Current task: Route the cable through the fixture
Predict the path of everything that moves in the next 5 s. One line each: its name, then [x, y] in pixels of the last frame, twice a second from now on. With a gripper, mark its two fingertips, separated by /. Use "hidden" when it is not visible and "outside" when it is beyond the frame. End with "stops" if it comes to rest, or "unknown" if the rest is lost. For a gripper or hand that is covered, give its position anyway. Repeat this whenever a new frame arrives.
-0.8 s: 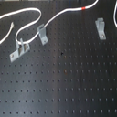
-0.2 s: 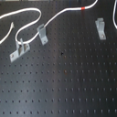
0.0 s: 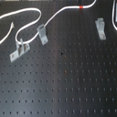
white cable with red band: [48, 21] [48, 21] [48, 20] [48, 20] stops
robot gripper: outside outside outside [93, 3]/[94, 2] [92, 5]/[93, 4] [91, 14]/[92, 12] [90, 20]/[91, 17] [91, 20]/[92, 18] [91, 22]/[92, 20] [93, 23]/[93, 21] [94, 23]/[94, 21]

